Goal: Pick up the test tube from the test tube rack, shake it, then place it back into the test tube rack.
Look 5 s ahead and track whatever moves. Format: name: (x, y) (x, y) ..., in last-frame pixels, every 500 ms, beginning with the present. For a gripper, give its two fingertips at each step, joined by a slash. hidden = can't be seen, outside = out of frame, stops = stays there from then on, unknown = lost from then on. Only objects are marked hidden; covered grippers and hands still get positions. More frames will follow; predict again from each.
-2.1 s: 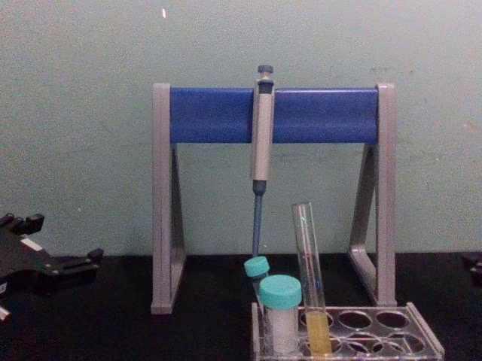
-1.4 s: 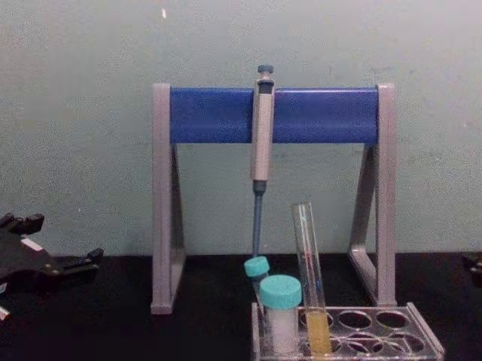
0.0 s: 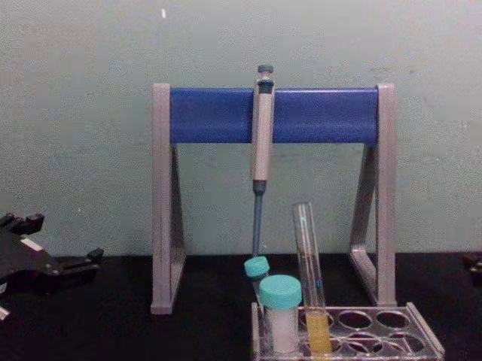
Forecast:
robot's right gripper: (469, 258)/outside (469, 258)/outside (466, 259)/outside (442, 262)/outside (367, 262)/(410, 234) (314, 259)/(355, 234) (290, 261)/(331, 236) (280, 262)/(321, 237) (279, 261)/(320, 236) (285, 256)/(314, 239) (297, 250)/(307, 244)

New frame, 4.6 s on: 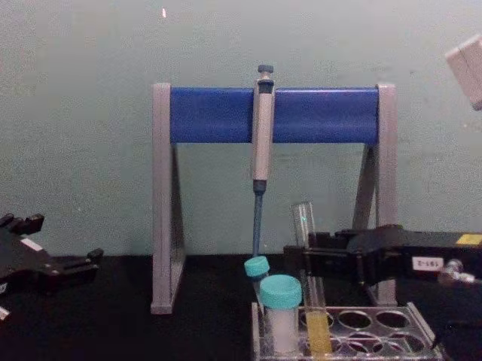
glass test tube with yellow liquid: (313, 287) (316, 286) (317, 280) (320, 274) (326, 244) (334, 187) (343, 160) (355, 173) (364, 196) (367, 182) (368, 176)
robot's right gripper: (287, 255)/(312, 240) (297, 250)/(307, 244) (298, 245)/(308, 239) (301, 233)/(311, 227) (311, 205)/(322, 198) (325, 123)/(336, 118) (327, 112)/(338, 108) (364, 116)/(375, 112) (339, 141)/(350, 137) (325, 120)/(336, 116) (366, 128)/(378, 123)

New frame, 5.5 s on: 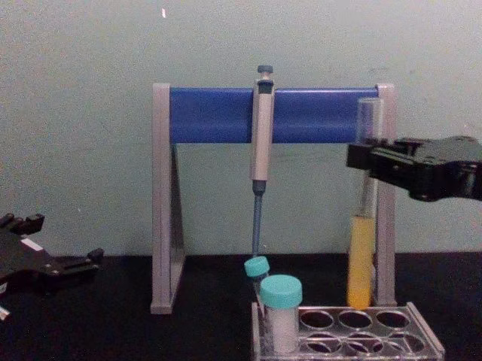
glass test tube with yellow liquid: (364, 203) (336, 175) (345, 174) (364, 181) (383, 187) (354, 189) (347, 169) (355, 165) (359, 169) (361, 184) (347, 212)
robot's right gripper: (352, 151)/(363, 145) (319, 124)/(331, 120) (328, 120)/(339, 116) (333, 120)/(345, 116) (370, 136)/(381, 131) (338, 144)/(349, 139) (338, 111)/(350, 107) (348, 118)/(360, 114) (349, 120)/(361, 116) (353, 131)/(365, 126) (337, 155)/(348, 150)

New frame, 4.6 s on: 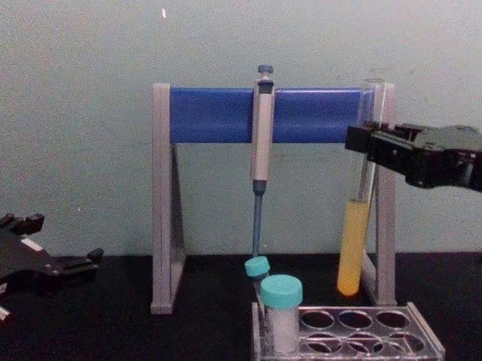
glass test tube with yellow liquid: (361, 187) (343, 218) (340, 234) (336, 250) (333, 267) (331, 279) (330, 285) (328, 289) (325, 288) (321, 287) (321, 287)
robot's right gripper: (352, 133)/(364, 129) (334, 161)/(346, 156) (331, 177)/(343, 173) (328, 189)/(340, 184) (322, 216)/(333, 210) (319, 237)/(331, 230) (317, 252)/(328, 245) (316, 258)/(328, 251) (312, 261)/(330, 250) (299, 267)/(339, 243) (295, 270)/(344, 241)

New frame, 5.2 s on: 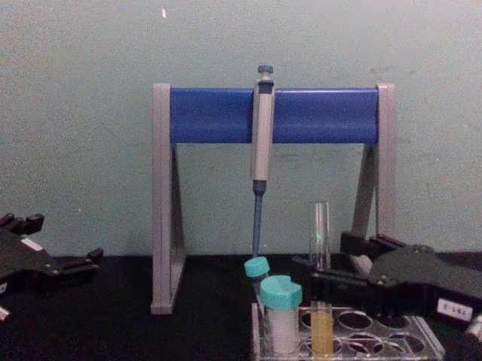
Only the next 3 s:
robot's right gripper: (295, 268)/(344, 240) (328, 152)/(382, 129) (450, 167)/outside (460, 262)/outside (453, 309)/outside (451, 316)/outside (450, 314)/outside

